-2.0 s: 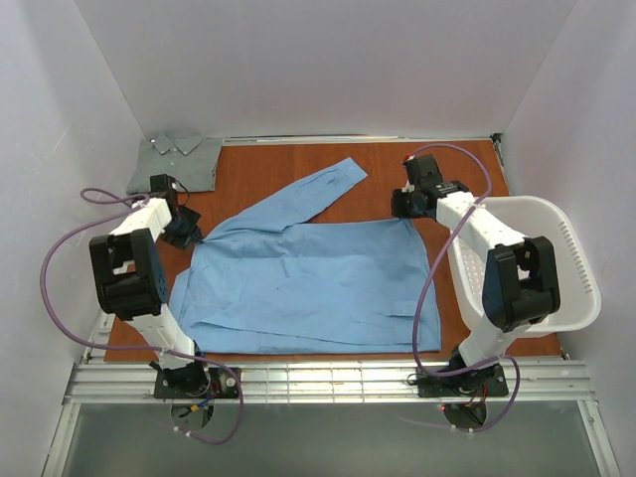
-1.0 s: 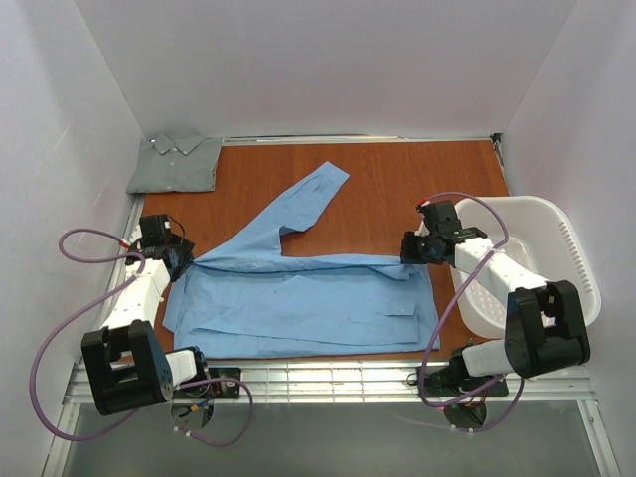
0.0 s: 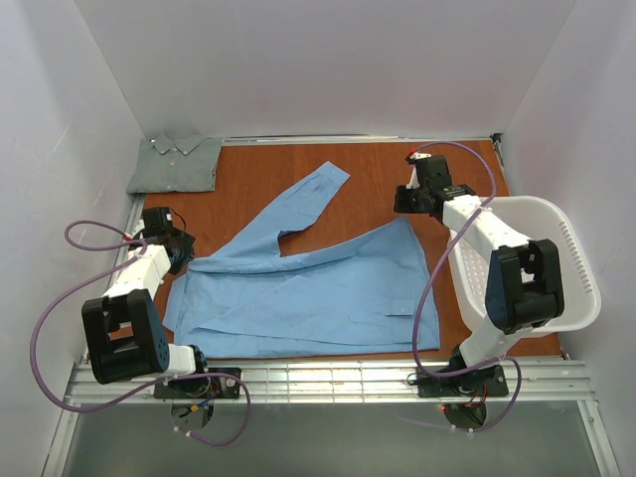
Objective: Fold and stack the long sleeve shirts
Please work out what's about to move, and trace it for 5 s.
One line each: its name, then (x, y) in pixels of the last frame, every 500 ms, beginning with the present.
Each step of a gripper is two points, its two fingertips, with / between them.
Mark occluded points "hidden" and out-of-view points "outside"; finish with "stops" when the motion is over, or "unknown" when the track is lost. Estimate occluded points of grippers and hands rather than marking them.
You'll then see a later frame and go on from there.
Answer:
light blue long sleeve shirt: (306, 286) (306, 286) (305, 287) (303, 289) (300, 290) (300, 290) (300, 290) (299, 290) (295, 290) stops
robot's left gripper: (199, 258)/(200, 258) (199, 256)/(200, 255) (198, 255)/(198, 254) (193, 260)/(193, 259) (183, 266)/(195, 244) (194, 271)/(210, 243) (204, 289)/(218, 261) (203, 299)/(216, 271) (188, 303)/(199, 275) stops
robot's right gripper: (395, 206)/(406, 207) (400, 201)/(417, 201) (384, 217)/(396, 216) (398, 253)/(406, 252) (401, 262)/(416, 261) (391, 263)/(409, 275) (387, 259)/(397, 274) (389, 258)/(401, 273) (378, 264)/(392, 278) (370, 272)/(383, 286) (379, 280)/(386, 289)

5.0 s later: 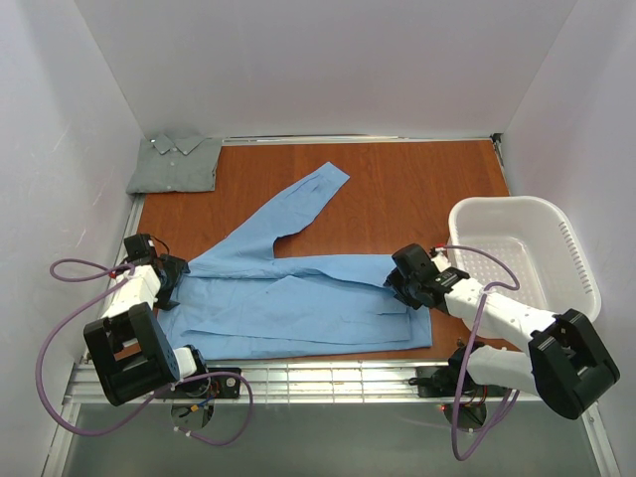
light blue long sleeve shirt: (293, 290) (293, 291) (293, 292) (293, 292) (293, 292) (293, 292) (292, 292) (292, 295) (294, 304) (294, 310) (294, 311)
robot's left gripper: (185, 303)/(195, 275) (185, 303)/(194, 274) (185, 303)/(193, 274) (167, 266)/(182, 236) (229, 204)/(257, 195) (263, 195)/(284, 195) (280, 204)/(282, 204) (285, 208)/(285, 208) (286, 249)/(286, 249) (282, 314)/(288, 321) (249, 266)/(270, 261)
robot's right gripper: (380, 280)/(387, 289) (392, 272)/(392, 272) (392, 282)/(398, 287) (381, 251)/(398, 257) (371, 253)/(396, 251) (363, 257)/(395, 251) (362, 259)/(392, 253) (348, 237)/(378, 231) (350, 240)/(378, 232) (339, 265)/(362, 254) (344, 277)/(362, 273)

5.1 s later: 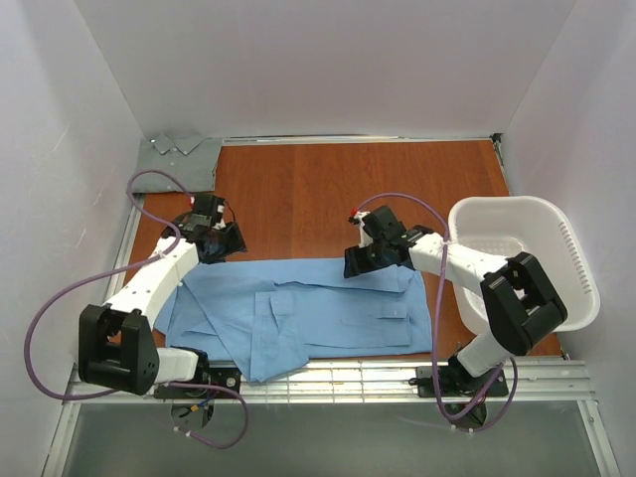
light blue long sleeve shirt: (294, 311) (291, 299) (289, 291) stops
robot's left gripper: (232, 265)/(250, 257) (216, 276)/(231, 265) (214, 253)/(230, 239) (193, 253)/(219, 237) (198, 262)/(224, 247) stops
robot's right gripper: (344, 274)/(361, 270) (343, 272)/(359, 269) (336, 238)/(353, 232) (275, 272)/(284, 250) (269, 289)/(273, 267) (272, 284)/(272, 280) (275, 280)/(275, 280) (285, 277)/(291, 262) (286, 280)/(293, 271) (281, 281)/(289, 273) (280, 283)/(284, 279)

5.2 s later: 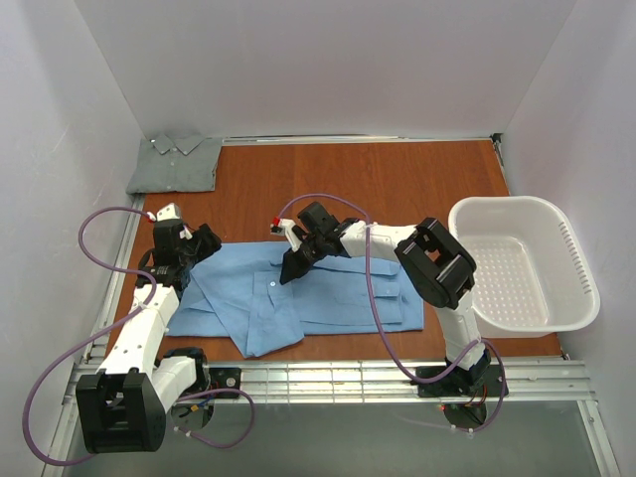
robot's left gripper: (199, 259)/(224, 245) (197, 253)/(222, 238) (198, 249)/(223, 233) (197, 248)/(223, 233) (204, 255)/(228, 240) (201, 250)/(220, 233) (197, 248)/(216, 229) (196, 243)/(217, 223) (226, 233)/(247, 216) (230, 272)/(245, 251) (206, 258)/(226, 235)
robot's right gripper: (280, 282)/(280, 282) (279, 295)/(279, 295) (292, 357)/(292, 357) (258, 366)/(258, 366) (296, 264)/(296, 264) (332, 252)/(332, 252) (357, 252)/(357, 252) (363, 260)/(378, 262) (333, 249)/(345, 248) (349, 259)/(359, 261) (357, 244)/(369, 242)

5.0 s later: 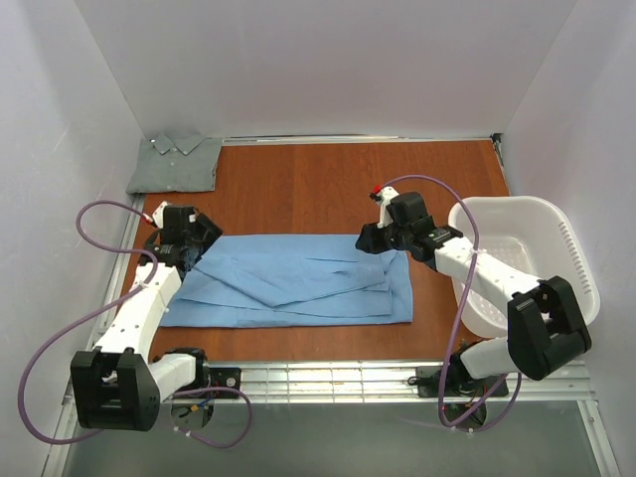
light blue long sleeve shirt: (284, 281) (287, 281) (305, 280) (325, 267) (320, 253) (316, 243) (314, 238) (312, 233) stops
robot's left gripper: (207, 260)/(226, 237) (212, 293)/(226, 279) (233, 249)/(247, 242) (281, 196)/(300, 194) (275, 183)/(302, 180) (275, 210)/(296, 204) (281, 211)/(296, 208) (264, 221)/(294, 214) (261, 299)/(287, 283) (268, 318)/(289, 303) (281, 315)/(292, 308)
robot's right gripper: (356, 244)/(368, 241) (357, 288)/(365, 282) (346, 326)/(354, 319) (333, 338)/(341, 331) (313, 309)/(323, 301) (354, 294)/(363, 290) (347, 304)/(354, 302) (334, 287)/(354, 281) (358, 290)/(383, 293) (346, 288)/(366, 294) (334, 285)/(352, 290)

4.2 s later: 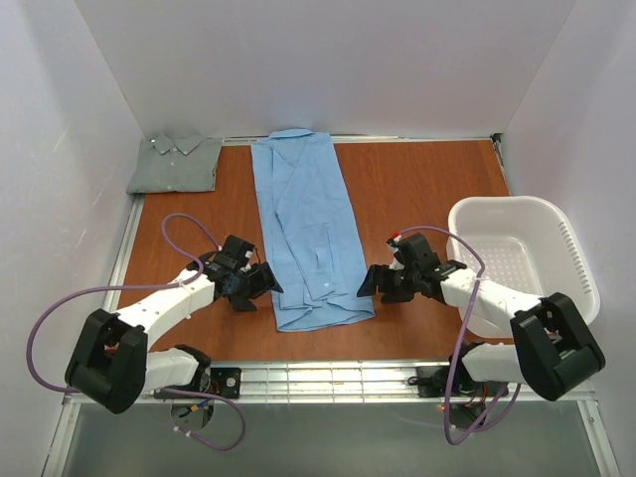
light blue long sleeve shirt: (311, 232) (310, 230) (308, 229) (306, 229) (308, 234) (312, 233) (311, 216) (309, 201) (308, 196) stops
robot's left gripper: (263, 314)/(287, 298) (275, 317)/(293, 304) (285, 314)/(289, 311) (287, 314)/(287, 314) (283, 311)/(283, 311) (282, 318)/(282, 318) (287, 248)/(287, 248) (280, 213)/(280, 213) (284, 207)/(284, 207) (280, 202)/(283, 199) (262, 185)/(283, 169)
robot's right gripper: (355, 292)/(377, 298) (339, 286)/(357, 292) (330, 285)/(346, 290) (332, 288)/(338, 289) (338, 294)/(338, 294) (342, 311)/(342, 311) (334, 253)/(334, 253) (336, 214)/(336, 214) (338, 213)/(338, 213) (341, 203)/(352, 207) (357, 173)/(373, 172)

